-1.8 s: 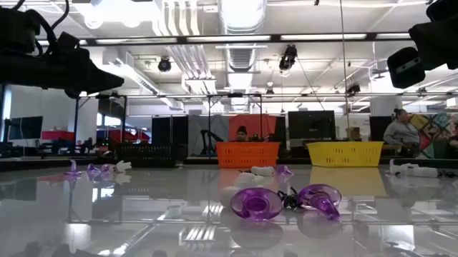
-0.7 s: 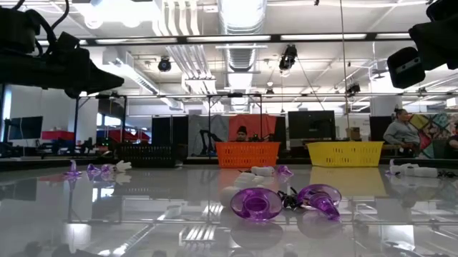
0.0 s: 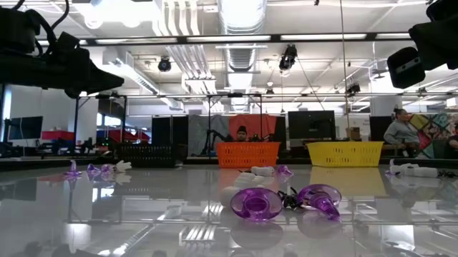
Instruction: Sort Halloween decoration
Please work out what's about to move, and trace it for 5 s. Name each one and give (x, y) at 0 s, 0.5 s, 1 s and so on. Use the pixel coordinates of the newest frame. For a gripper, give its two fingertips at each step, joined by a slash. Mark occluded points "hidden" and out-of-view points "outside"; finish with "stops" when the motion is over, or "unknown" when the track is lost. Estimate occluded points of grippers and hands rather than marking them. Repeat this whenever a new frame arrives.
robot's left gripper: (122, 85)/(124, 83) (122, 85)/(124, 83) (122, 85)/(124, 83) (118, 87)/(121, 87) (118, 88)/(121, 87) (118, 90)/(122, 86) (117, 91)/(121, 87) (116, 93)/(120, 87) (116, 94)/(121, 89) (124, 70)/(125, 62) (126, 46)/(124, 36)
robot's right gripper: (412, 48)/(412, 48) (408, 48)/(408, 49) (408, 49)/(408, 49) (408, 49)/(408, 49) (408, 49)/(408, 49) (408, 49)/(408, 49) (408, 49)/(408, 50) (408, 49)/(408, 50) (408, 50)/(408, 50) (389, 55)/(389, 55) (364, 37)/(364, 37)

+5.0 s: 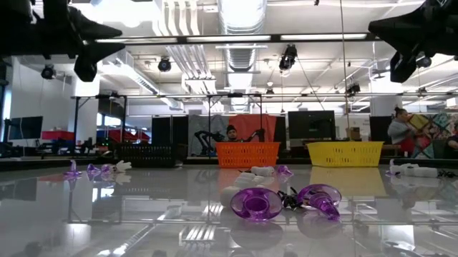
robot's left gripper: (126, 46)/(124, 36) (115, 34)/(115, 24) (117, 38)/(118, 28) (118, 35)/(119, 24) (111, 39)/(112, 29) (103, 23)/(101, 12) (91, 17)/(87, 7) (81, 17)/(77, 6) (73, 13)/(68, 1) stops
robot's right gripper: (364, 37)/(364, 37) (363, 40)/(363, 40) (359, 48)/(359, 48) (360, 46)/(359, 53) (361, 22)/(362, 33) (348, 29)/(354, 38) (368, 61)/(378, 67) (384, 90)/(398, 93) (390, 124)/(404, 123) (388, 152)/(402, 152) (385, 168)/(400, 168)

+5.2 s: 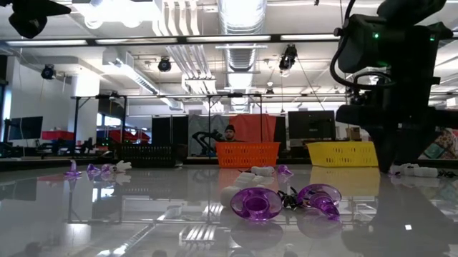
robot's left gripper: (72, 12)/outside (72, 12)/outside (74, 16)/(70, 5) (75, 21)/(73, 10) (75, 21)/(74, 10) (75, 21)/(74, 10) (76, 26)/(76, 14) (87, 56)/(86, 43) (96, 82)/(97, 72) (107, 106)/(110, 98) (117, 128)/(120, 122)
robot's right gripper: (388, 173)/(402, 173) (394, 172)/(394, 172) (367, 144)/(368, 144) (347, 118)/(348, 118) (356, 130)/(356, 130) (346, 139)/(351, 139) (343, 129)/(350, 130) (339, 118)/(346, 120) stops

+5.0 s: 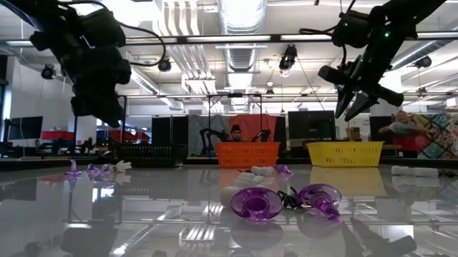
white toy skeleton hand: (122, 166) (122, 166) (122, 166) (122, 167) (161, 133) (207, 124) hidden hidden hidden hidden hidden
robot's left gripper: (117, 128)/(120, 122) (121, 156)/(123, 152) (116, 176)/(119, 173) (120, 173)/(120, 172) (164, 133)/(164, 133) (211, 127)/(211, 127) (233, 125)/(233, 125) (232, 130)/(235, 127) (216, 115)/(218, 111) (187, 74)/(187, 69) (158, 73)/(157, 66)
robot's right gripper: (338, 118)/(345, 120) (338, 118)/(345, 120) (338, 118)/(346, 120) (338, 118)/(346, 120) (339, 118)/(346, 120) (339, 118)/(345, 120) (339, 118)/(346, 120) (339, 119)/(346, 120) (334, 118)/(340, 120) (309, 97)/(315, 103) (280, 100)/(287, 109)

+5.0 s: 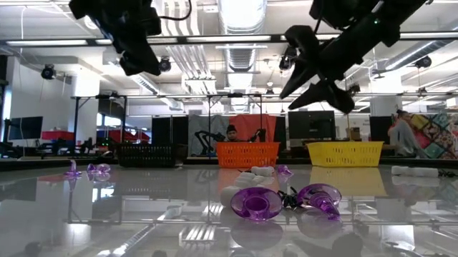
black toy spider: (247, 171) (247, 171) (247, 171) (247, 171) (247, 171) (248, 171) (239, 162) (214, 139) (190, 116) (173, 114) (157, 117)
robot's left gripper: (158, 73)/(157, 66) (154, 64)/(153, 57) (152, 61)/(150, 54) (149, 63)/(147, 56) (149, 65)/(146, 58) (149, 65)/(146, 59) (149, 66)/(146, 59) (149, 71)/(148, 65) (148, 77)/(150, 73) stops
robot's right gripper: (280, 100)/(287, 109) (242, 111)/(250, 120) (237, 142)/(246, 146) (242, 152)/(251, 155) (247, 177)/(257, 179) (252, 182)/(253, 183) (235, 150)/(235, 150) (200, 109)/(200, 109) (189, 104)/(189, 104) (178, 113)/(178, 113) (162, 113)/(163, 114)

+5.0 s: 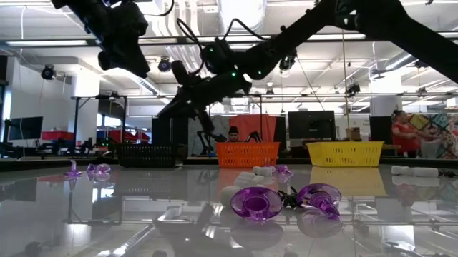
purple plastic ring: (73, 169) (73, 169) (73, 169) (73, 169) (73, 169) (73, 169) (73, 166) (90, 150) (131, 115) (172, 79) (217, 66)
robot's left gripper: (146, 77)/(148, 72) (129, 84)/(130, 80) (110, 92)/(110, 87) (79, 136)/(79, 132) (72, 147)/(72, 143) (69, 165)/(69, 163) (69, 177)/(69, 176) (85, 152)/(85, 152) (134, 104)/(134, 104) (177, 71)/(177, 71) (219, 65)/(219, 65)
robot's right gripper: (162, 113)/(163, 114) (175, 114)/(180, 118) (194, 119)/(200, 123) (194, 120)/(201, 124) (195, 120)/(203, 124) (204, 121)/(211, 124) (204, 121)/(212, 124) (218, 112)/(225, 114) (255, 62)/(262, 64) (272, 58)/(279, 58) (304, 63)/(310, 61)

